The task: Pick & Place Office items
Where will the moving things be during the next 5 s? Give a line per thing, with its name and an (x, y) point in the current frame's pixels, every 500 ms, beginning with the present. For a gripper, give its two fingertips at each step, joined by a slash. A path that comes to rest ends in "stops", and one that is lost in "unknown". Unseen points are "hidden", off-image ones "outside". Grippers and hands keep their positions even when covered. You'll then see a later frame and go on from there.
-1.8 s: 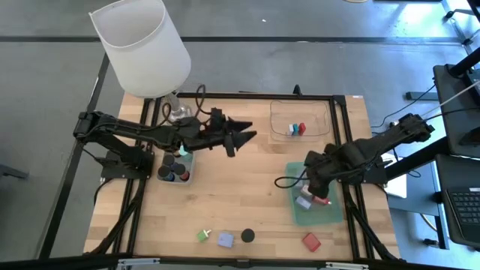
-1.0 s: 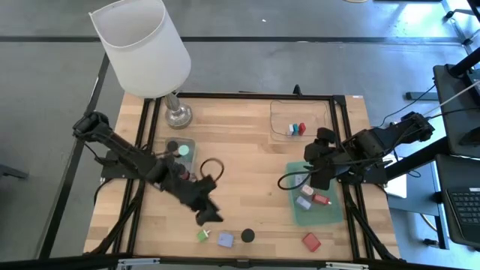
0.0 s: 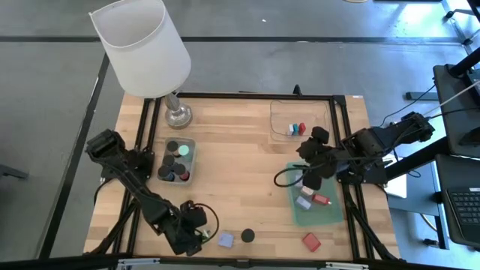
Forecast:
small green charger plug: (203, 235) (211, 221) (218, 206) (226, 191) (238, 188) (246, 186) (246, 187) (246, 191) (263, 186) (297, 175) hidden
robot's left gripper: (204, 223)/(207, 238) (203, 225)/(206, 240) (204, 226)/(206, 235) (227, 188)/(231, 194) (248, 182)/(247, 189) (249, 183)/(248, 189) (249, 184)/(248, 189) (249, 185)/(248, 190) (250, 174)/(250, 182) (251, 163)/(252, 172) (251, 164)/(252, 173)
robot's right gripper: (294, 164)/(297, 150) (292, 163)/(296, 150) (292, 163)/(296, 149) (277, 165)/(278, 150) (263, 192)/(255, 175) (252, 192)/(244, 176) (248, 197)/(238, 182) (246, 199)/(238, 188) (255, 191)/(250, 181) (302, 181)/(299, 171) (309, 181)/(310, 173)

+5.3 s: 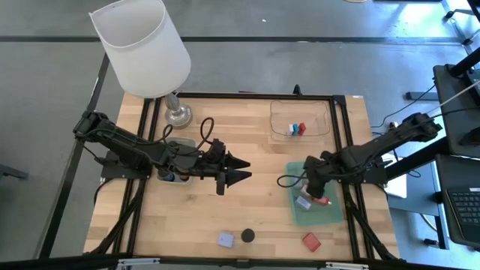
robot's left gripper: (251, 164)/(252, 173) (251, 164)/(252, 173) (251, 163)/(252, 172) (251, 163)/(252, 172) (246, 169)/(249, 177) (242, 177)/(244, 187) stops
robot's right gripper: (310, 181)/(313, 175) (304, 178)/(307, 172) (302, 178)/(307, 171) (303, 181)/(310, 170) (297, 191)/(303, 182) (315, 259)/(316, 246) (314, 255)/(324, 248) (305, 245)/(316, 238) (303, 242)/(313, 233) stops

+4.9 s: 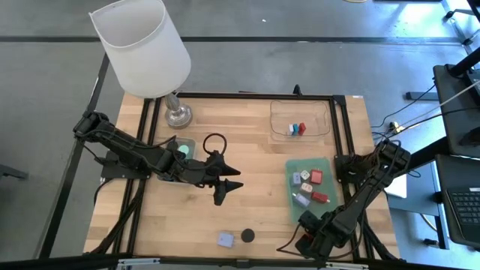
square red charger: (310, 240) (305, 234) (305, 197) hidden hidden hidden hidden hidden hidden hidden hidden
robot's left gripper: (241, 173)/(244, 184) (241, 173)/(244, 184) (241, 172)/(244, 182) (241, 172)/(244, 182) (240, 166)/(244, 175) (240, 165)/(245, 174) (240, 165)/(245, 174) (238, 197)/(236, 212) (228, 222)/(225, 237) (225, 240)/(221, 254) (229, 234)/(225, 248)
robot's right gripper: (305, 240)/(311, 233) (301, 243)/(306, 234) (304, 189)/(311, 181) (309, 190)/(315, 181) (306, 192)/(311, 186) (305, 191)/(310, 184) (300, 193)/(307, 183) (292, 191)/(300, 178) stops

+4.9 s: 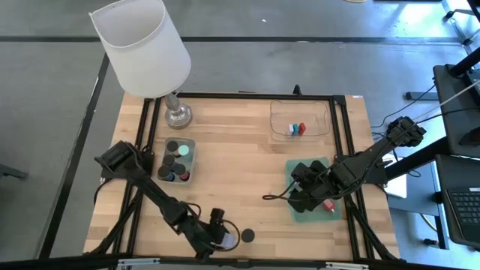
square lavender charger: (227, 240) (229, 239) (232, 217) (236, 195) (239, 173) (242, 164) (247, 158) (249, 157) (271, 166) (292, 175) (305, 181)
robot's left gripper: (229, 234)/(225, 248) (228, 232)/(224, 246) (230, 233)/(228, 244) (233, 217)/(231, 230) (237, 168)/(241, 179) (240, 158)/(245, 170) (245, 152)/(250, 163) (247, 152)/(252, 164) (247, 155)/(254, 169) (247, 162)/(254, 176) (246, 162)/(253, 175)
robot's right gripper: (290, 192)/(298, 180) (289, 192)/(297, 180) (289, 192)/(297, 180) (282, 195)/(291, 184) (259, 177)/(267, 168) (248, 166)/(258, 157) (245, 164)/(253, 155) (248, 159)/(251, 156) (268, 164)/(271, 160) (310, 193)/(313, 188) (308, 192)/(313, 188)

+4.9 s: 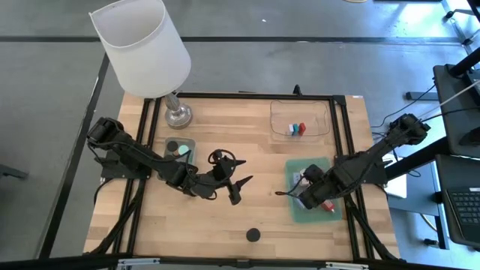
robot's left gripper: (246, 162)/(253, 176) (246, 162)/(253, 176) (251, 179)/(254, 194) (248, 206)/(244, 221) (252, 223)/(246, 238) (254, 228)/(246, 242) (255, 226)/(247, 240) (258, 230)/(250, 243) (259, 232)/(251, 245) (260, 233)/(253, 244) (259, 231)/(253, 241)
robot's right gripper: (311, 193)/(316, 189) (301, 187)/(305, 183) (298, 188)/(306, 181) (291, 190)/(300, 180) (289, 191)/(297, 181) stops

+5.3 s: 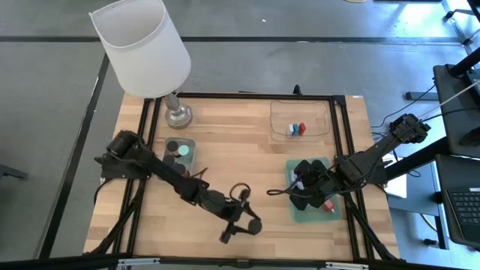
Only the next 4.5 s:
white paint bottle with black cap: (255, 227) (237, 202) (219, 191) (201, 191) (189, 171) (184, 155) (184, 148) (185, 142) stops
robot's left gripper: (260, 222)/(255, 234) (246, 184)/(247, 198) (220, 177)/(223, 189) (204, 189)/(207, 199) (186, 156)/(194, 164) (182, 147)/(191, 153) (181, 135)/(190, 140) (179, 129)/(188, 133) stops
robot's right gripper: (288, 190)/(296, 179) (289, 190)/(295, 178) (289, 183)/(295, 169) (296, 163)/(303, 149) (301, 149)/(308, 136) (300, 146)/(309, 134) (300, 147)/(308, 135) (295, 153)/(299, 141) (298, 156)/(297, 145) (299, 158)/(297, 146)

